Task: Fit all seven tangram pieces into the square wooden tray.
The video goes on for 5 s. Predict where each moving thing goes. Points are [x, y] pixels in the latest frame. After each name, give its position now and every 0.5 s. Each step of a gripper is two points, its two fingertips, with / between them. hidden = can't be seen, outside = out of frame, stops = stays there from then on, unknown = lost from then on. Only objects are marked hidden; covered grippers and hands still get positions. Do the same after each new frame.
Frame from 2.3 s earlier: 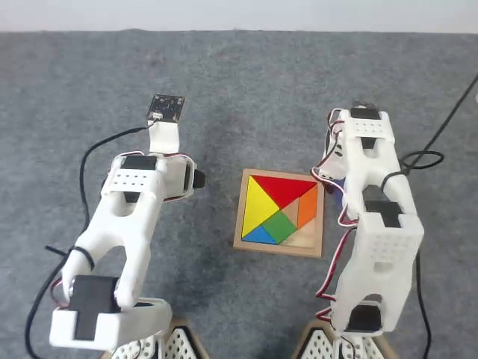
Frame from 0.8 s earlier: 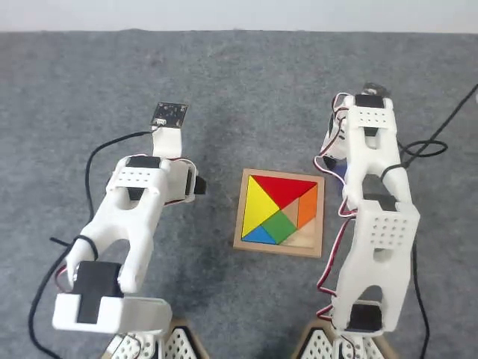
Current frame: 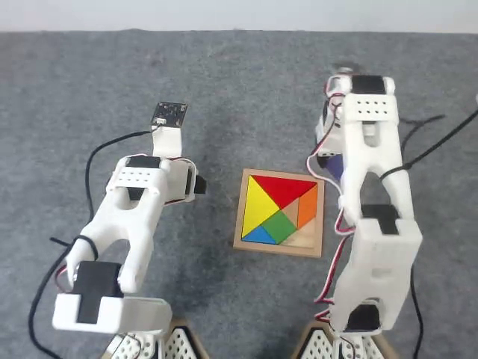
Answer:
purple triangle tangram piece: [340, 166] [327, 195] [315, 224] [307, 238] [306, 236] [301, 238] [303, 245] [312, 253] [312, 253] hidden hidden
left gripper: [183, 185]/[205, 187] [172, 180]/[194, 180] [161, 174]/[183, 174] [155, 172]/[178, 171] [156, 173]/[178, 173] [156, 173]/[178, 174] [156, 173]/[178, 174] [159, 173]/[181, 174] [164, 174]/[186, 174] stops
right gripper: [349, 162]/[323, 164] [330, 189]/[322, 197] [311, 217]/[320, 231] [301, 231]/[320, 246] [302, 228]/[319, 242] [297, 230]/[314, 241] [295, 232]/[314, 236] [304, 235]/[327, 229] [315, 239]/[337, 230] [312, 249]/[336, 238] [310, 258]/[335, 247]

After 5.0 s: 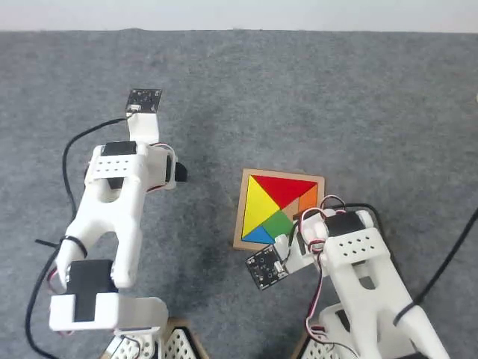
left gripper: [164, 174]/[186, 174] [164, 174]/[186, 174] [164, 175]/[186, 176] [164, 175]/[186, 176] [164, 175]/[186, 176] [164, 175]/[186, 176] [164, 175]/[186, 176] [164, 175]/[186, 176] [164, 175]/[186, 176] [159, 170]/[181, 170] [148, 168]/[166, 169]
right gripper: [310, 258]/[335, 247] [309, 260]/[334, 249] [306, 251]/[329, 239] [303, 247]/[326, 236] [296, 243]/[320, 233] [295, 239]/[320, 232] [299, 251]/[324, 242] [305, 265]/[329, 254] [304, 263]/[328, 251] [299, 240]/[326, 233] [312, 228]/[330, 224]

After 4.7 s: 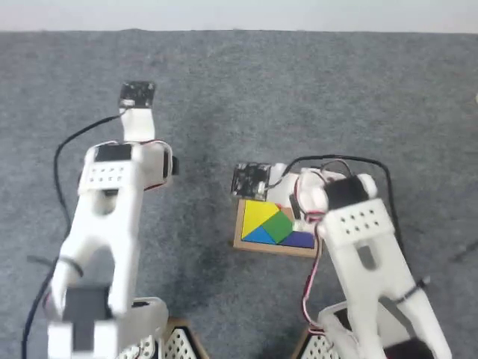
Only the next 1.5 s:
left gripper: [155, 166]/[177, 166] [142, 170]/[159, 170] [141, 177]/[157, 177] [144, 193]/[159, 194]
right gripper: [298, 228]/[326, 224] [321, 228]/[333, 223] [324, 240]/[332, 235] [323, 250]/[330, 244]

